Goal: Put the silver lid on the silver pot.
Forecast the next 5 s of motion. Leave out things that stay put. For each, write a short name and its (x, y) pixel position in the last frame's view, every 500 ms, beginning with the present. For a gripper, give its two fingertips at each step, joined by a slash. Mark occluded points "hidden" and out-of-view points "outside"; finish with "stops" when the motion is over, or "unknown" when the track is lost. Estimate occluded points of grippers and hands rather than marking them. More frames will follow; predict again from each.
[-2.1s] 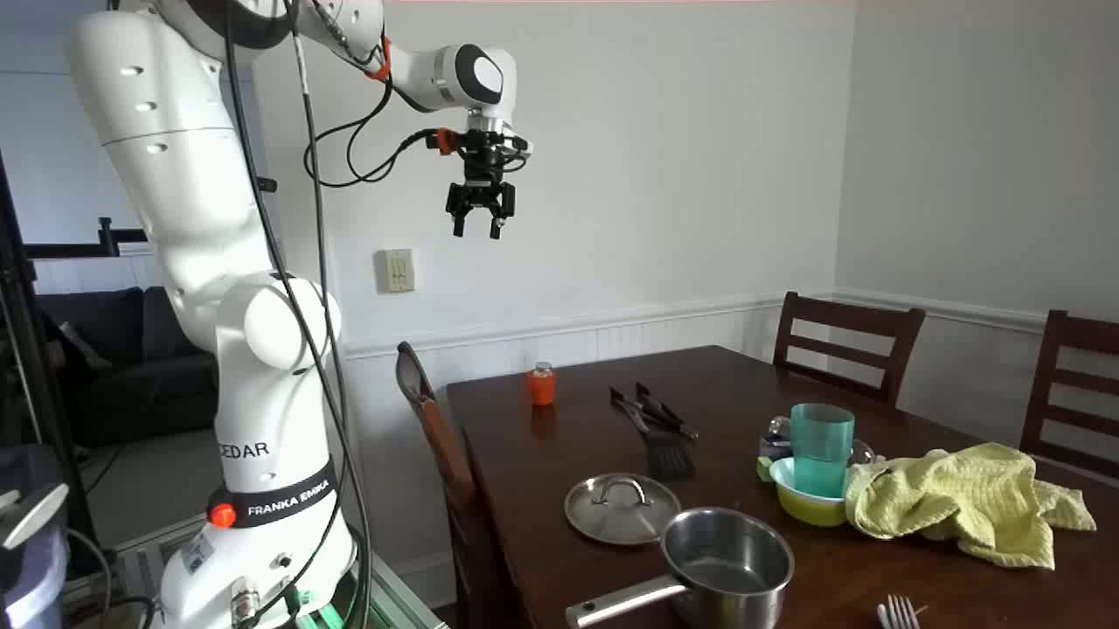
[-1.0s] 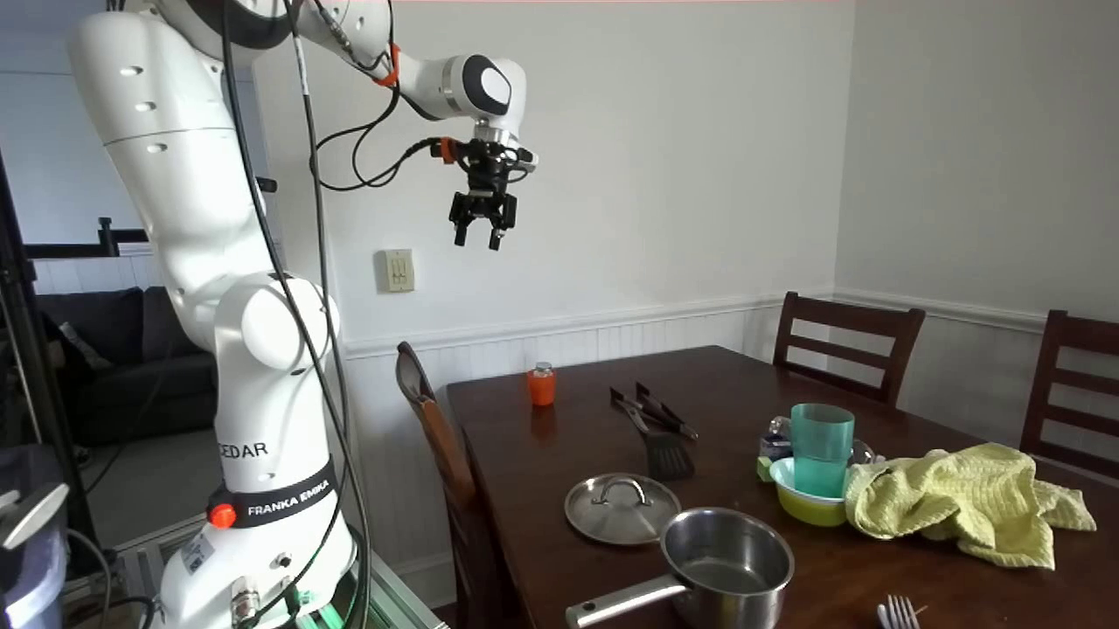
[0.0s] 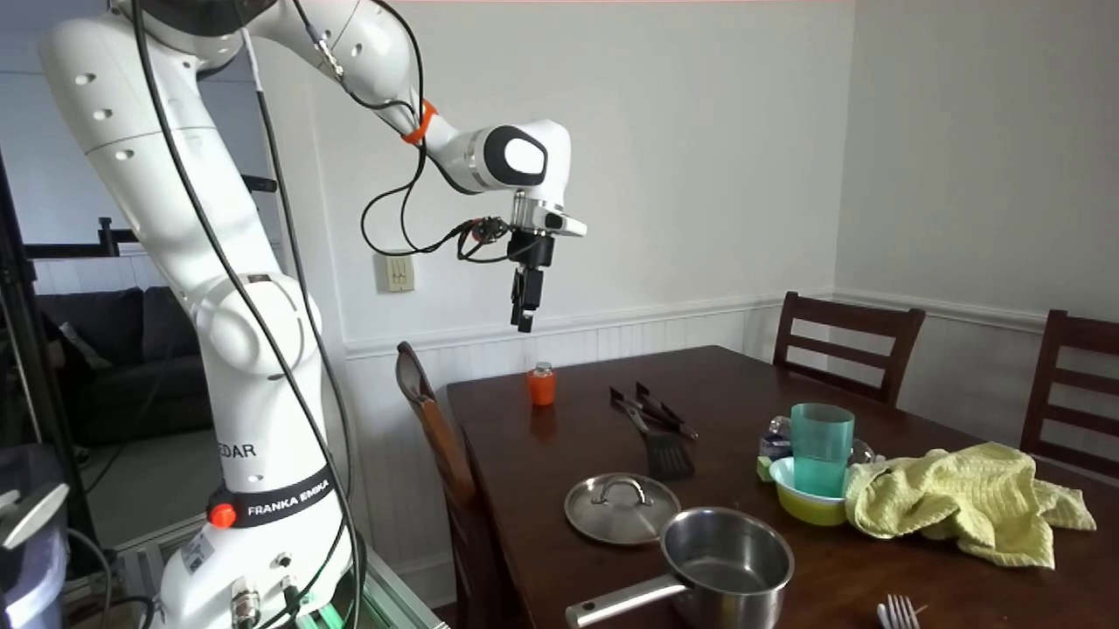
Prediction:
gripper: (526, 331)/(519, 325) (518, 355)/(519, 347) (530, 374)/(532, 366) (572, 425)/(574, 411) (588, 465)/(592, 445) (588, 474)/(593, 453) (601, 486)/(606, 464) (615, 496)/(621, 473) (623, 503)/(626, 485) (626, 496)/(626, 492) (629, 492)/(630, 490)

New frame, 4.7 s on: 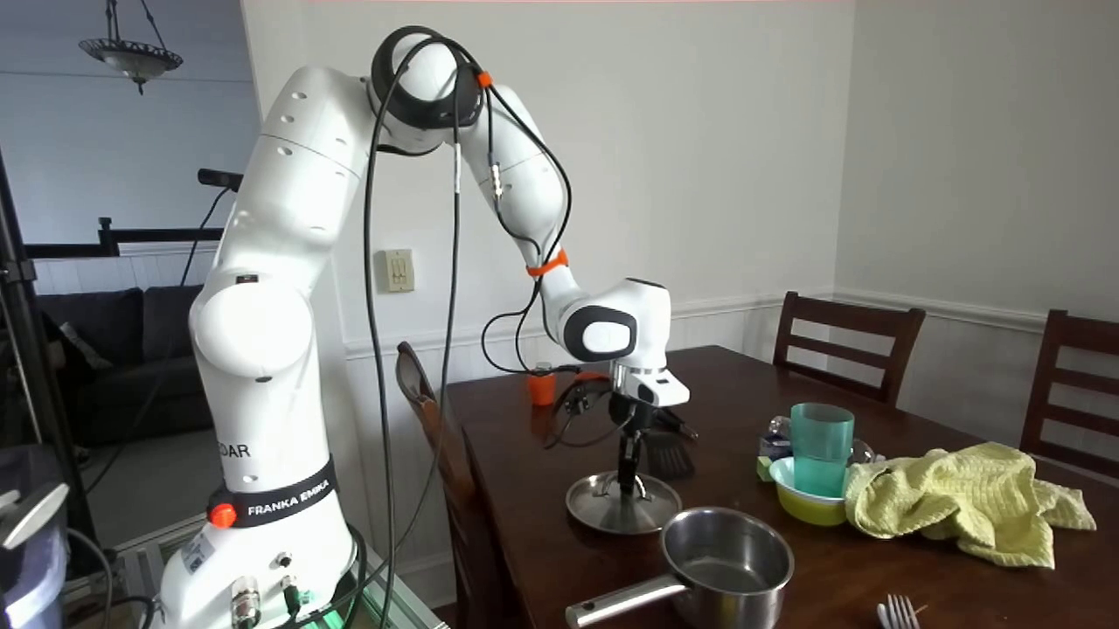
silver lid: (624, 501) (628, 498) (638, 479) (651, 464) (678, 475) (679, 488) (685, 500) (707, 519) (718, 540) stops
gripper: (627, 492)/(628, 490) (632, 491)/(632, 489) (634, 473)/(634, 470) (654, 452)/(654, 449) (680, 463)/(680, 461) (678, 478)/(679, 475) (686, 487)/(687, 484) (709, 504)/(710, 501) (720, 530)/(720, 526) stops

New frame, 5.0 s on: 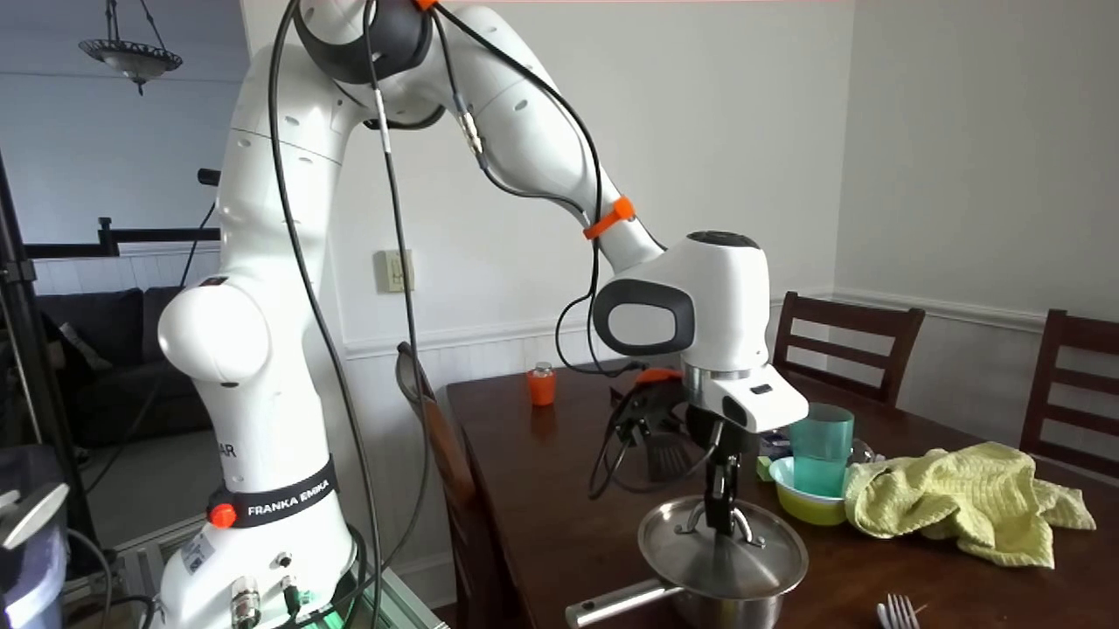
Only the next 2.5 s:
gripper: (725, 532)/(726, 528) (727, 536)/(729, 524) (728, 554)/(734, 516) (726, 558)/(735, 510) (746, 517)/(750, 474) (739, 435)/(741, 405)

